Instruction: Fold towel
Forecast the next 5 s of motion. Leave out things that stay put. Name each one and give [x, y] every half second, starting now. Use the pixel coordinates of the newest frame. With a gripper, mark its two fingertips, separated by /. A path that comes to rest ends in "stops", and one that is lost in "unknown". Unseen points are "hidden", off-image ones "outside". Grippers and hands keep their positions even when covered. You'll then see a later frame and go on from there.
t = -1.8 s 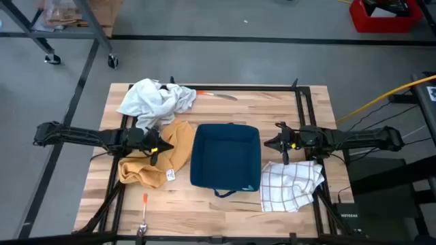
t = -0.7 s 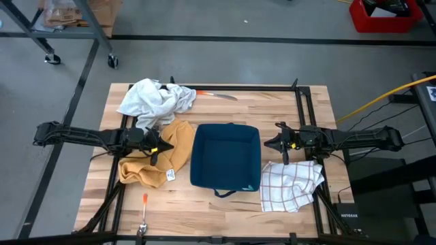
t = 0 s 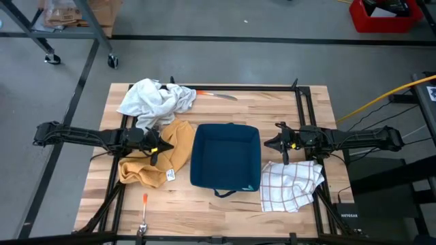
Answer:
white checked towel: [290, 186] [290, 186] [290, 186] [290, 186] [290, 186] [290, 186] [290, 186] [289, 187] [287, 189] [289, 187] [278, 152]
robot's left gripper: [175, 148]/[175, 148] [175, 148]/[175, 148] [175, 148]/[175, 148] [175, 148]/[175, 148] [175, 148]/[175, 148] [175, 148]/[175, 148] [175, 148]/[175, 148] [175, 148]/[175, 148] [175, 148]/[175, 148] [175, 148]/[175, 148] [177, 138]/[177, 138]
robot's right gripper: [263, 145]/[263, 143] [263, 145]/[263, 144] [262, 144]/[261, 142] [266, 158]/[262, 152] [278, 165]/[277, 160] [283, 174]/[284, 170] [291, 180]/[292, 175] [294, 183]/[294, 176] [288, 183]/[288, 182] [286, 179]/[286, 179] [278, 141]/[278, 140]

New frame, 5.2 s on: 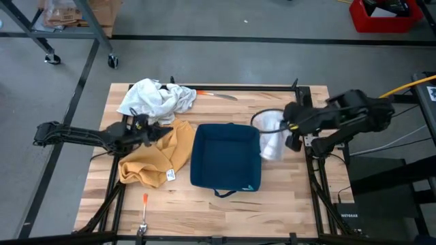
white checked towel: [272, 135] [255, 118] [221, 93] [226, 90] [228, 88] [227, 86] [226, 84] [225, 84] [226, 87] stops
robot's left gripper: [174, 129]/[174, 129] [165, 113]/[165, 113] [193, 123]/[193, 123] [208, 115]/[209, 121] [211, 114]/[213, 122] [211, 114]/[213, 121] [211, 111]/[213, 118] [215, 114]/[217, 120] [214, 111]/[216, 118] [212, 108]/[215, 116] [213, 110]/[215, 115]
robot's right gripper: [277, 123]/[277, 123] [259, 98]/[259, 98] [235, 72]/[235, 72] [237, 64]/[238, 64] [238, 58]/[238, 57] [238, 58]/[238, 57] [236, 55]/[237, 55] [234, 57]/[234, 56] [233, 60]/[234, 60] stops

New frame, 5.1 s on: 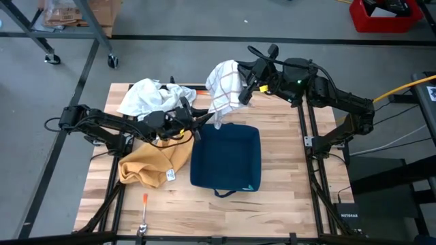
white checked towel: [226, 89] [221, 93] [204, 111] [196, 118] [195, 118] [193, 117] [192, 114] [192, 114] [193, 114] [191, 113] [189, 111]
robot's left gripper: [214, 111]/[214, 113] [201, 100]/[201, 100] [176, 87]/[176, 87] [175, 87]/[175, 87] [175, 87]/[175, 87] [173, 86]/[173, 86] [171, 85]/[171, 85] [171, 85]/[171, 85] [168, 84]/[168, 84] [166, 83]/[166, 83] [164, 82]/[164, 82]
robot's right gripper: [234, 62]/[234, 61] [233, 63]/[235, 60] [229, 68]/[236, 57] [223, 95]/[227, 83] [222, 123]/[224, 112] [226, 136]/[227, 126] [220, 138]/[221, 128] [193, 147]/[194, 136] [179, 150]/[183, 139] [175, 156]/[180, 146] [172, 152]/[179, 147]

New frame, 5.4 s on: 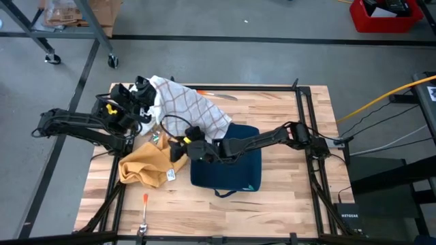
white checked towel: [187, 110] [184, 108] [184, 108] [184, 109] [176, 110] [157, 109] [166, 116] [184, 120] [185, 121] [186, 119] [188, 117]
robot's left gripper: [158, 80]/[158, 80] [154, 78]/[154, 78] [153, 79]/[153, 79] [153, 79]/[153, 79] [154, 83]/[154, 83] [125, 64]/[125, 64] [173, 72]/[173, 72] [179, 65]/[179, 65] stops
robot's right gripper: [168, 139]/[176, 135] [166, 128]/[173, 126] [170, 126]/[172, 125] [167, 144]/[167, 144] [164, 170]/[165, 167] [175, 148]/[175, 147] [181, 136]/[182, 131] [191, 146]/[193, 133] [195, 146]/[197, 134] [201, 126]/[205, 119] [203, 117]/[206, 113]

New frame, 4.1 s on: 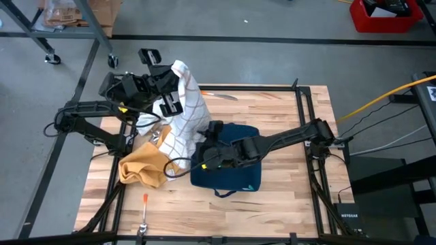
white checked towel: [185, 121] [187, 119] [188, 117] [188, 115] [185, 112] [182, 110] [173, 115] [187, 119] [190, 122] stops
robot's left gripper: [180, 65]/[180, 65] [179, 65]/[179, 65] [179, 65]/[179, 65] [169, 61]/[169, 61] [169, 64]/[169, 64] [147, 61]/[147, 61] [149, 66]/[149, 66] [165, 73]/[165, 73] [180, 82]/[180, 82] [183, 88]/[183, 88] [183, 89]/[183, 89]
robot's right gripper: [196, 140]/[198, 129] [203, 124]/[206, 117] [202, 117]/[205, 113] [220, 107]/[220, 107] [251, 85]/[251, 85] [281, 53]/[281, 53] [269, 68]/[269, 68] [235, 96]/[240, 89] [198, 134]/[204, 122] [185, 148]/[191, 137] [179, 149]/[184, 140]

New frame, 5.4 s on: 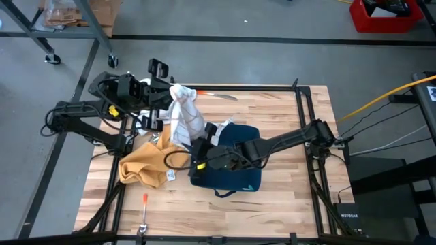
white checked towel: [191, 122] [189, 117] [197, 114] [202, 123] [199, 138] [197, 152] [201, 155] [207, 154] [212, 153] [213, 150] [215, 147]
robot's left gripper: [179, 89]/[179, 89] [155, 85]/[155, 85] [173, 102]/[173, 102] [175, 106]/[175, 106] [155, 131]/[155, 131] [153, 165]/[153, 165] [180, 183]/[180, 183] [203, 164]/[203, 164] [228, 134]/[228, 134] [211, 142]/[211, 142] [190, 143]/[190, 143]
robot's right gripper: [182, 141]/[183, 140] [206, 107]/[207, 107] [235, 72]/[235, 72] [267, 47]/[267, 47] [234, 90]/[234, 90] [223, 153]/[223, 153] [229, 175]/[229, 175] [248, 163]/[248, 163] [249, 147]/[249, 147] [230, 140]/[230, 140] [219, 142]/[219, 142]

